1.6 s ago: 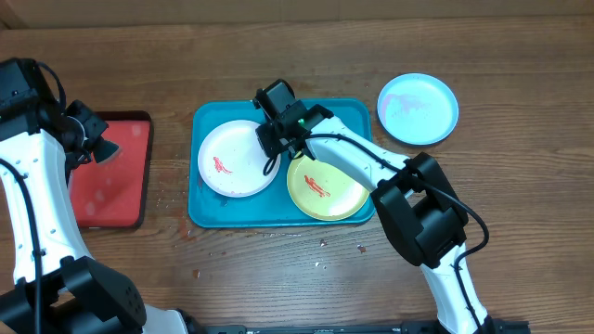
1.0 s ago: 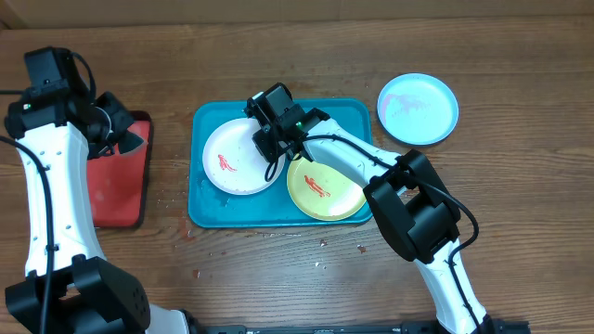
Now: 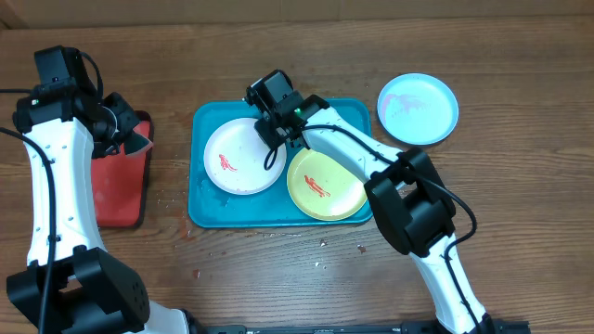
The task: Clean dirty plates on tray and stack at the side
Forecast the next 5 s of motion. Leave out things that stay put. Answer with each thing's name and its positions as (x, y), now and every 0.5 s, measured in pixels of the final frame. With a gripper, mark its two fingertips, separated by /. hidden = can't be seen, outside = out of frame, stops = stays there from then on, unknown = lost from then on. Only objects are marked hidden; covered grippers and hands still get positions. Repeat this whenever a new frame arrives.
white plate: (245, 156) (241, 157) (238, 157) (238, 155) (238, 155) (237, 155) (235, 155) (234, 155) (242, 142) (236, 113) (243, 103)
dark green and pink sponge: (131, 141) (154, 143) (182, 145) (228, 149) (232, 157) (208, 148) (203, 151) (199, 153) (143, 141) (96, 152) (87, 156)
robot's left gripper: (125, 130)/(125, 130) (130, 129)/(131, 129) (183, 134)/(183, 134) (227, 137)/(227, 137) (226, 148)/(226, 148) (209, 136)/(209, 136) (234, 141)/(234, 141) (187, 146)/(187, 146) (140, 113)/(140, 113) (79, 150)/(79, 149) (77, 150)/(77, 150)
robot's right gripper: (266, 132)/(278, 123) (275, 138)/(277, 136) (278, 145)/(278, 145) (278, 147)/(278, 147) (278, 147)/(278, 147) (278, 147)/(278, 147) (277, 147)/(278, 147) (276, 147)/(276, 147) (285, 123)/(285, 123) (249, 91)/(249, 91) (242, 85)/(242, 85)

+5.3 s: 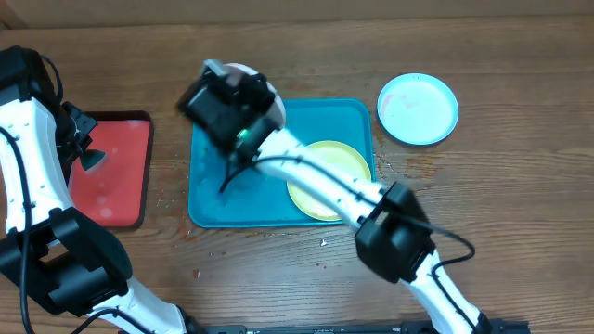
white plate: (251, 100) (289, 112) (289, 112) (280, 115) (277, 117) (277, 117) (291, 99) (328, 76) (369, 81) (396, 95) (418, 106)
robot's right gripper: (268, 79)/(268, 79) (384, 81)/(384, 81) (383, 82)/(401, 86) (302, 110)/(324, 103) (306, 106)/(324, 102) (304, 110)/(319, 106) (313, 113)/(313, 113) (374, 77)/(374, 77) (461, 98)/(462, 99) (412, 101)/(428, 105) (339, 152)/(369, 138)

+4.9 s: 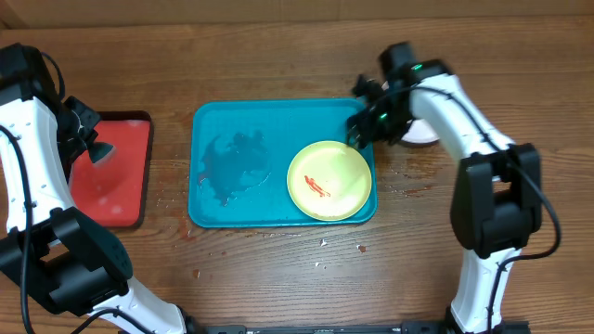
yellow plate: (329, 181) (329, 181) (329, 181) (310, 173) (280, 164) (274, 156) (269, 150) stops
dark green and pink sponge: (95, 149) (95, 149) (95, 149) (102, 145) (143, 136) (187, 140) (230, 144) (271, 142) (257, 148) (255, 144) (249, 138)
robot's left gripper: (86, 143)/(86, 142) (86, 143)/(86, 142) (86, 142)/(87, 142) (97, 137)/(97, 137) (138, 120)/(138, 120) (177, 118)/(178, 118) (238, 131)/(238, 131) (269, 129)/(270, 129) (249, 144)/(249, 144) (252, 121)/(253, 120) (260, 140)/(260, 140)
robot's right gripper: (346, 147)/(374, 137) (344, 152)/(358, 142) (342, 159)/(358, 148) (340, 155)/(341, 154) (307, 159)/(325, 154) (317, 154)/(317, 154) (309, 151)/(309, 151) stops

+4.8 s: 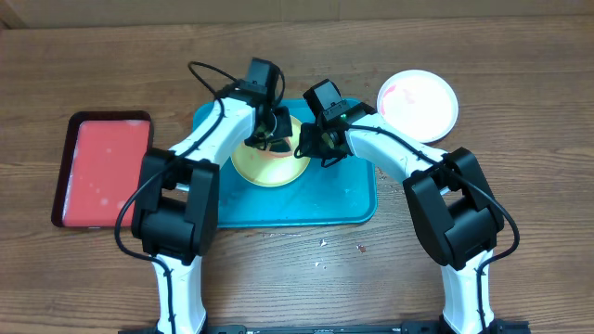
yellow plate: (271, 149) (270, 149) (270, 149) (270, 149) (272, 150) (286, 130) (255, 100) (314, 96) (373, 91) (432, 86) (424, 97)
dark green and pink sponge: (278, 142) (207, 131) (141, 132) (104, 169) (117, 172) stops
robot's left gripper: (277, 135)/(277, 135) (220, 133)/(220, 133) (119, 126)/(119, 126) (98, 164)/(99, 164) (96, 160)/(108, 149) (35, 124)/(73, 88) stops
robot's right gripper: (312, 149)/(312, 149) (310, 151)/(310, 151) (312, 151)/(312, 151) (312, 150)/(312, 150) (314, 150)/(314, 150) (322, 114)/(322, 114) (269, 84)/(269, 84) (293, 73)/(293, 73) (424, 81)/(424, 81) (471, 99)/(472, 99) (430, 108)/(468, 125)

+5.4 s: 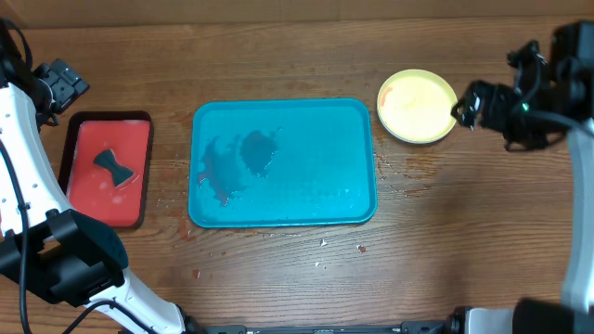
robot's left gripper: (37, 126)/(74, 89) (37, 126)/(75, 89) (37, 126)/(74, 89) (37, 126)/(75, 89) (37, 126)/(75, 89) (37, 126)/(75, 89) (37, 126)/(75, 89) (37, 126)/(75, 89) (54, 148)/(92, 112) (72, 119)/(125, 88) (145, 152)/(194, 136)
robot's right gripper: (453, 116)/(500, 131) (450, 150)/(500, 166) (448, 145)/(497, 160) (429, 173)/(480, 165) (416, 199)/(463, 184) (423, 189)/(472, 180) (433, 187)/(483, 185) stops

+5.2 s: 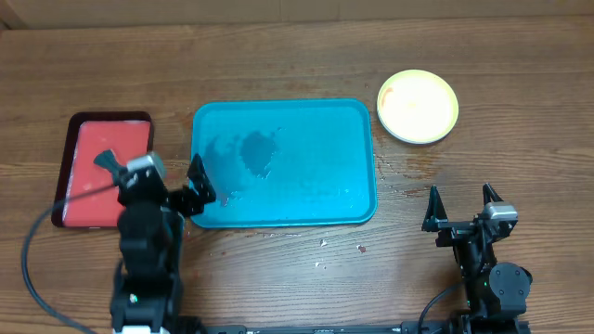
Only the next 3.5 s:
robot's left gripper: (148, 170)/(196, 156) (155, 194)/(203, 186) (157, 199)/(207, 195) stops

